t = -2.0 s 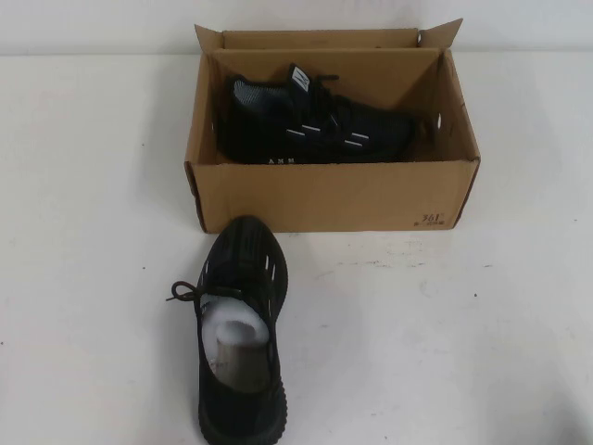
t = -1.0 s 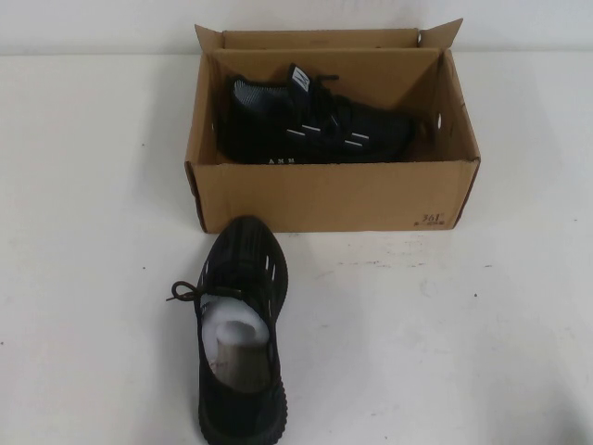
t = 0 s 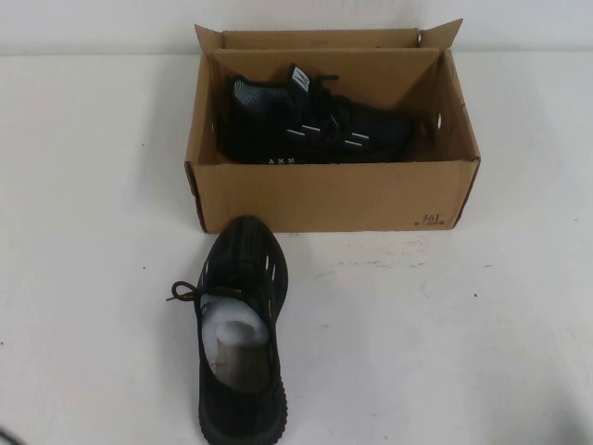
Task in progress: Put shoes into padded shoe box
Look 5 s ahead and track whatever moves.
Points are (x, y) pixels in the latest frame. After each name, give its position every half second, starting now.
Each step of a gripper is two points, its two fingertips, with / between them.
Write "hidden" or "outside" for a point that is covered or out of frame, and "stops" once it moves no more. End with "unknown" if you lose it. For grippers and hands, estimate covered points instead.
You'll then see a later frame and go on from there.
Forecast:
black sneaker with white stuffing: (242, 332) (242, 332) (242, 332) (242, 332) (242, 332) (242, 332) (242, 332) (242, 332) (234, 335) (241, 337) (345, 133)
robot's left gripper: outside (66, 308)/(67, 308) (215, 272)/(218, 284) (237, 280)/(241, 312) (235, 266)/(237, 298) (232, 275)/(236, 306) (240, 280)/(241, 310) (240, 295)/(240, 313) (236, 296)/(235, 298) (236, 262)/(237, 263) (294, 59)/(296, 59)

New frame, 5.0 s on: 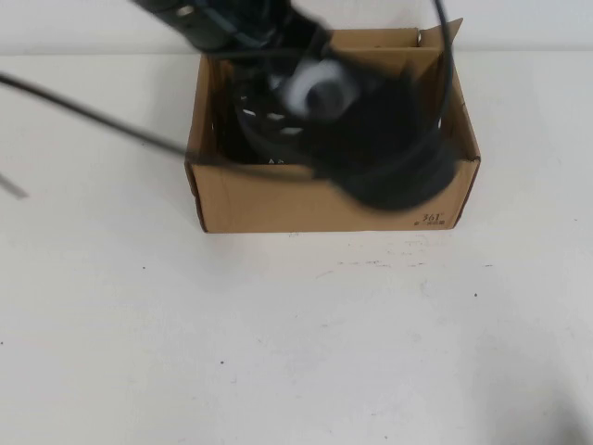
black sneaker with white stuffing: (345, 133) (342, 115) (343, 106) (340, 117) (340, 120) (338, 130) (334, 141) (327, 153) stops
robot's left gripper: (294, 59)/(296, 59) (334, 61)/(335, 61) (330, 68)/(331, 67) (336, 90)/(337, 90) (341, 95)/(342, 94) (351, 104)/(352, 104) (350, 124)/(381, 112) (328, 95)/(370, 88) (259, 108)/(290, 123) (244, 112)/(273, 126) (253, 126)/(280, 142)

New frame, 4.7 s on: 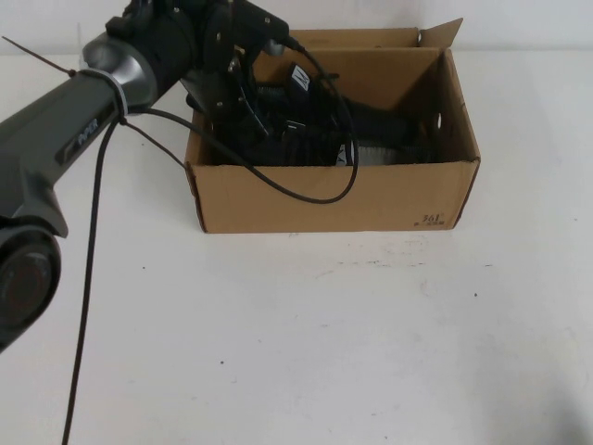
robot's left gripper: (250, 120)/(277, 135) (253, 128)/(280, 144) (257, 156)/(259, 157) (266, 133)/(270, 134) (286, 104)/(316, 111) (344, 114)/(374, 119) (335, 137)/(364, 145) (341, 156)/(369, 164) (355, 149)/(356, 149) (368, 137)/(369, 138) (369, 137)/(379, 138)

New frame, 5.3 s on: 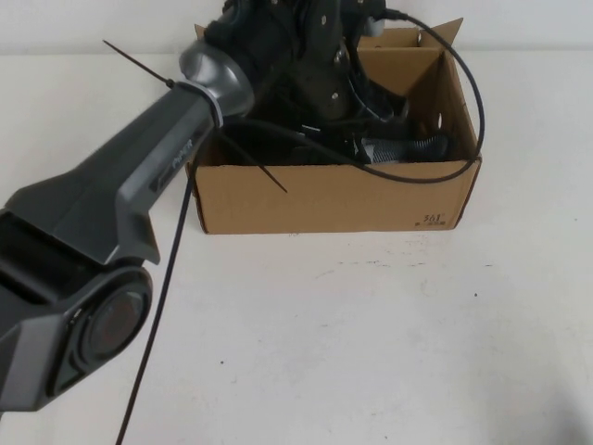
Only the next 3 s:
robot's left gripper: (363, 128)/(383, 131) (324, 59)/(337, 62) (269, 117)/(270, 117) (190, 247)/(190, 247) (180, 283)/(180, 283) (25, 289)/(26, 290) outside

